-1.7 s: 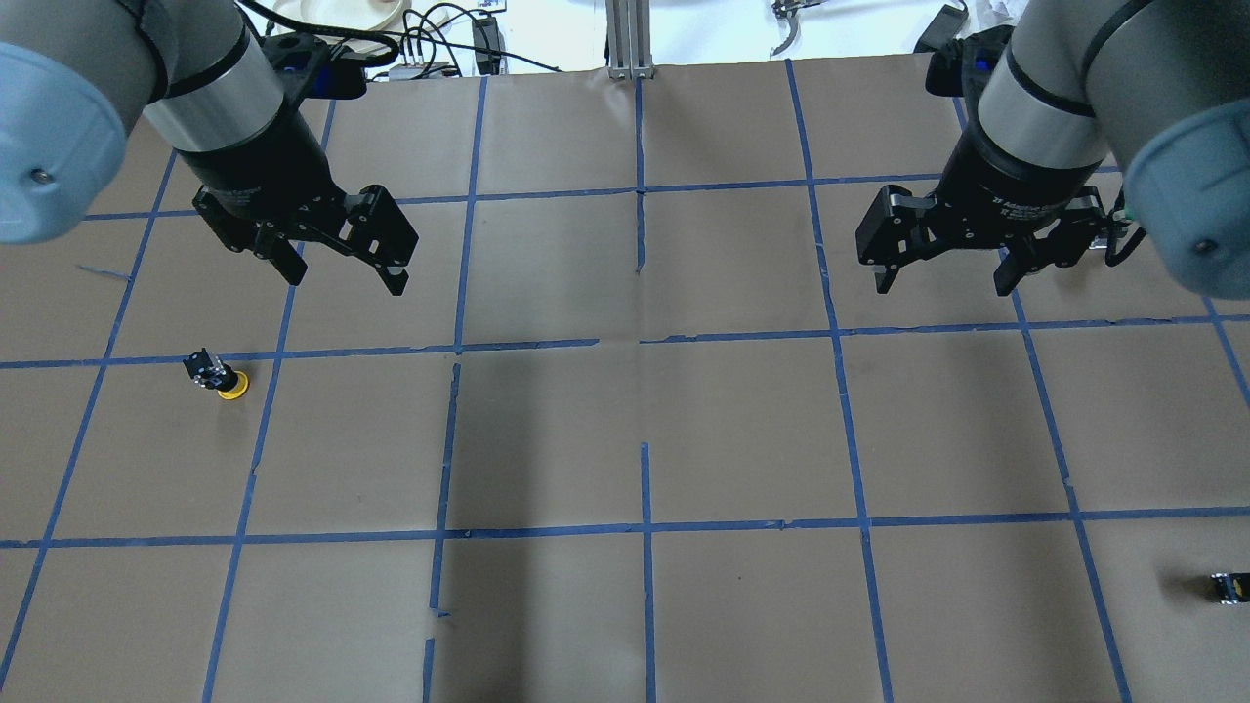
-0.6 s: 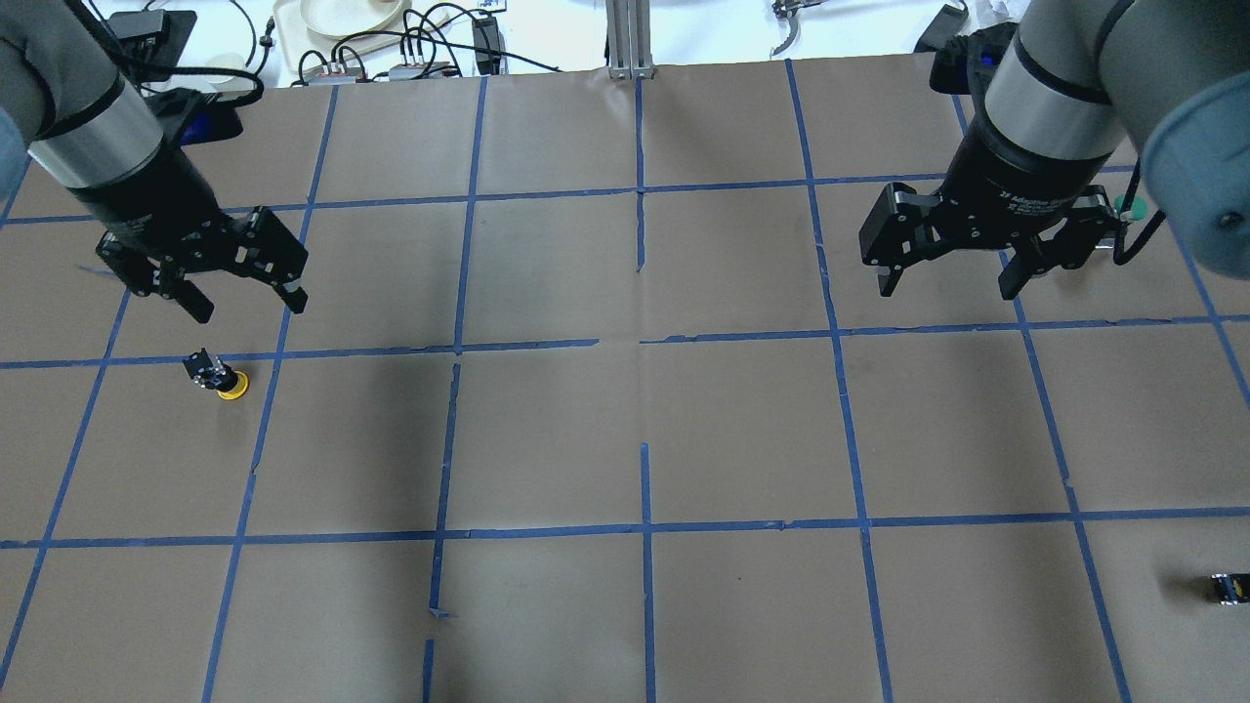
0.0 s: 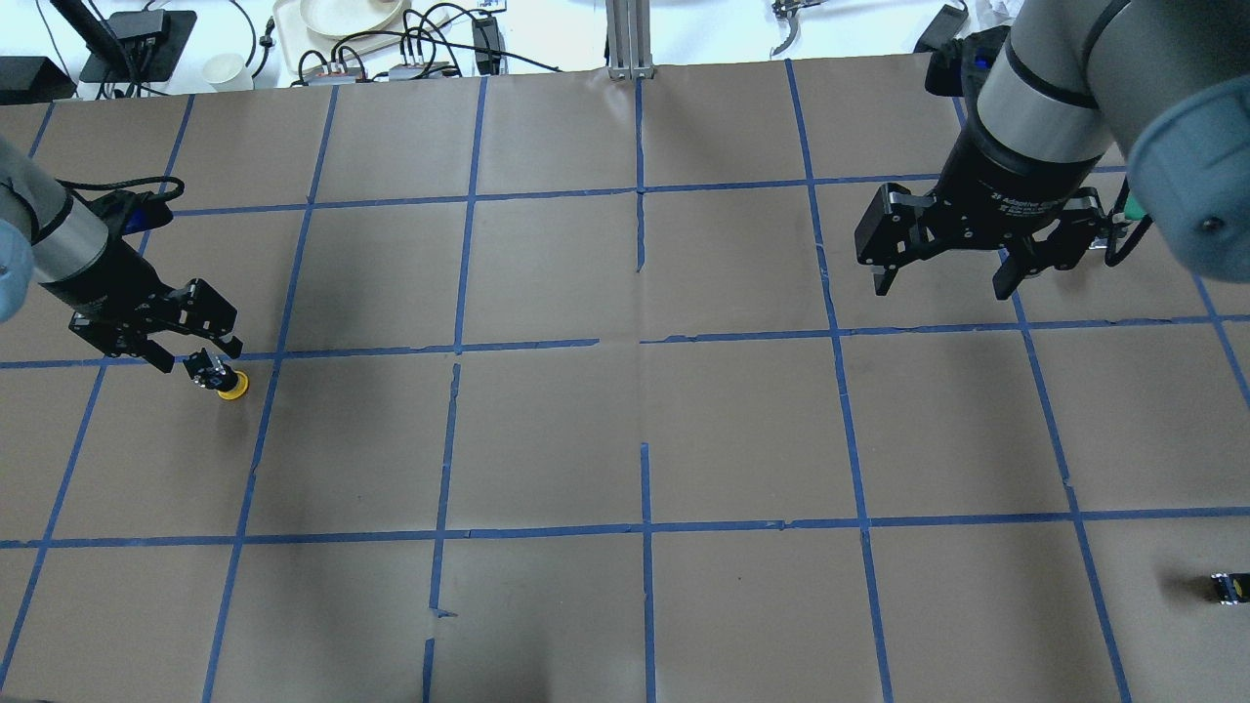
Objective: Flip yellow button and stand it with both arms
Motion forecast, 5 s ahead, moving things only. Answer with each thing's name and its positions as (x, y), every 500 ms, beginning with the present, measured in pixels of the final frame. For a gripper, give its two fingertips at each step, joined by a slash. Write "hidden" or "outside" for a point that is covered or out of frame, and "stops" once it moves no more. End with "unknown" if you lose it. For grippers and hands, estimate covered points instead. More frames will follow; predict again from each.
yellow push button: (217, 375) (217, 375) (217, 375) (217, 375) (220, 374) (230, 374) (301, 368) (501, 288) (635, 242) (716, 227) (773, 215)
robot's left gripper: (171, 366)/(236, 352) (178, 373)/(233, 360) (184, 374)/(232, 364) (187, 376)/(234, 365) (186, 370)/(231, 361) (200, 368)/(223, 363) (306, 357)/(326, 350) (508, 292)/(518, 276) (632, 228)/(632, 205) (710, 243)/(707, 219) (754, 232)/(748, 206)
robot's right gripper: (885, 287)/(995, 291) (884, 291)/(994, 294) (885, 302)/(994, 305) (882, 310)/(989, 313) (877, 308)/(984, 312) (879, 311)/(986, 315) (877, 309)/(984, 315) (828, 261)/(920, 302) (789, 210)/(858, 289) (758, 168)/(811, 264) (756, 161)/(804, 259)

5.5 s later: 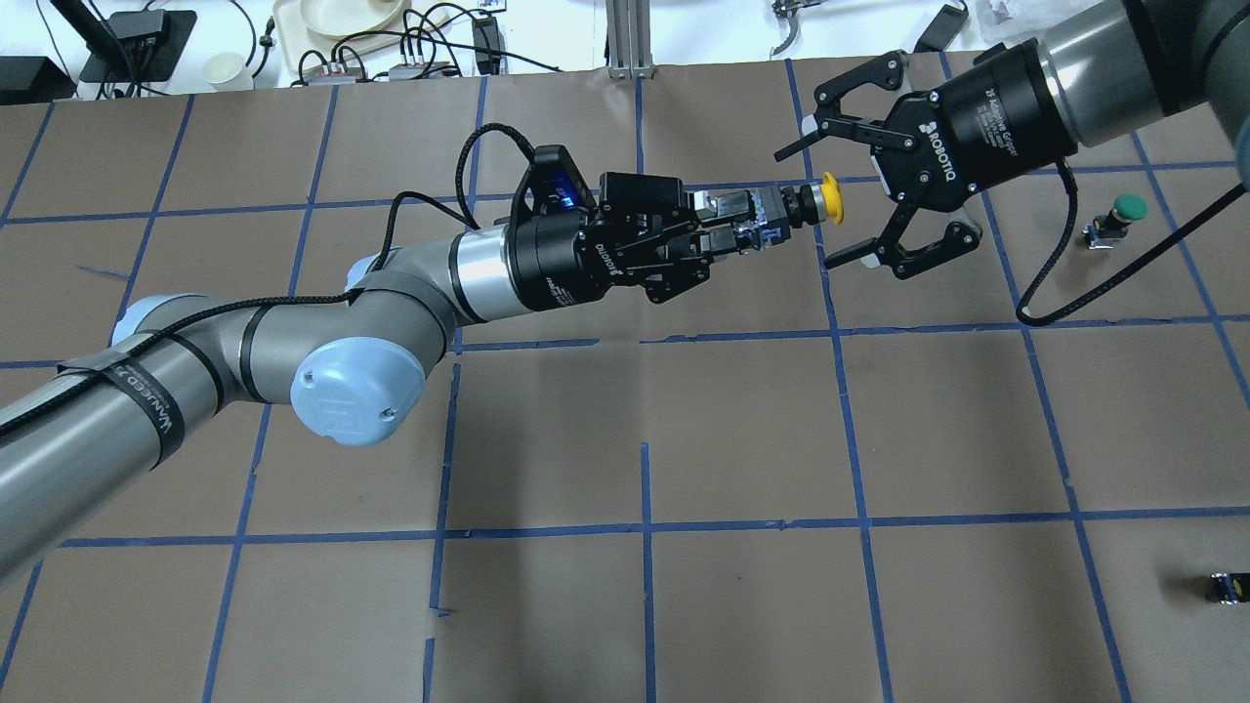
yellow push button: (787, 211) (787, 211) (790, 212) (793, 213) (837, 231) (888, 251) (940, 270) (1031, 289) (1125, 303) (1164, 326) (1175, 352)
robot's left gripper: (761, 231)/(755, 205) (761, 231)/(755, 205) (761, 229)/(754, 203) (762, 227)/(755, 198) (745, 244)/(729, 170) (683, 239)/(711, 177) (595, 236)/(656, 202) (484, 267)/(564, 246) (352, 276)/(447, 274) (329, 267)/(427, 266) (324, 263)/(422, 261)
robot's right gripper: (778, 162)/(823, 259) (779, 170)/(824, 267) (780, 179)/(816, 256) (783, 187)/(807, 239) (787, 189)/(807, 234) (838, 197)/(861, 238) (928, 249)/(958, 274) (1032, 281)/(1062, 285) (1123, 292)/(1146, 282) (1163, 322)/(1181, 305) (1170, 355)/(1187, 336)

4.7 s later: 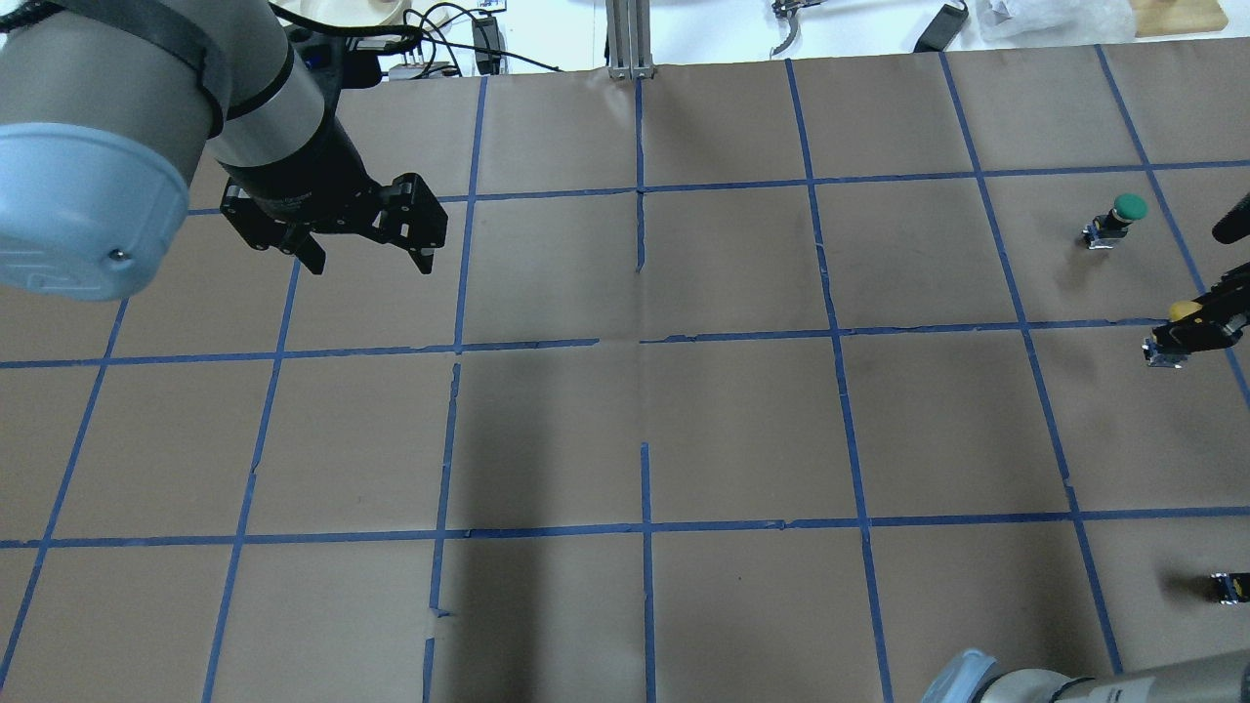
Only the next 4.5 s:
yellow push button: (1172, 336) (1174, 358) (1160, 361) (1164, 374) stops
robot's right gripper: (1166, 334)/(1184, 315) (1168, 358)/(1184, 339) (1155, 363)/(1171, 344) (1159, 377)/(1178, 359) (1156, 378)/(1179, 356) (1157, 384)/(1205, 344) (1186, 358)/(1248, 327) (1166, 296)/(1244, 282) (1055, 273)/(1164, 285) (920, 300)/(1037, 311)

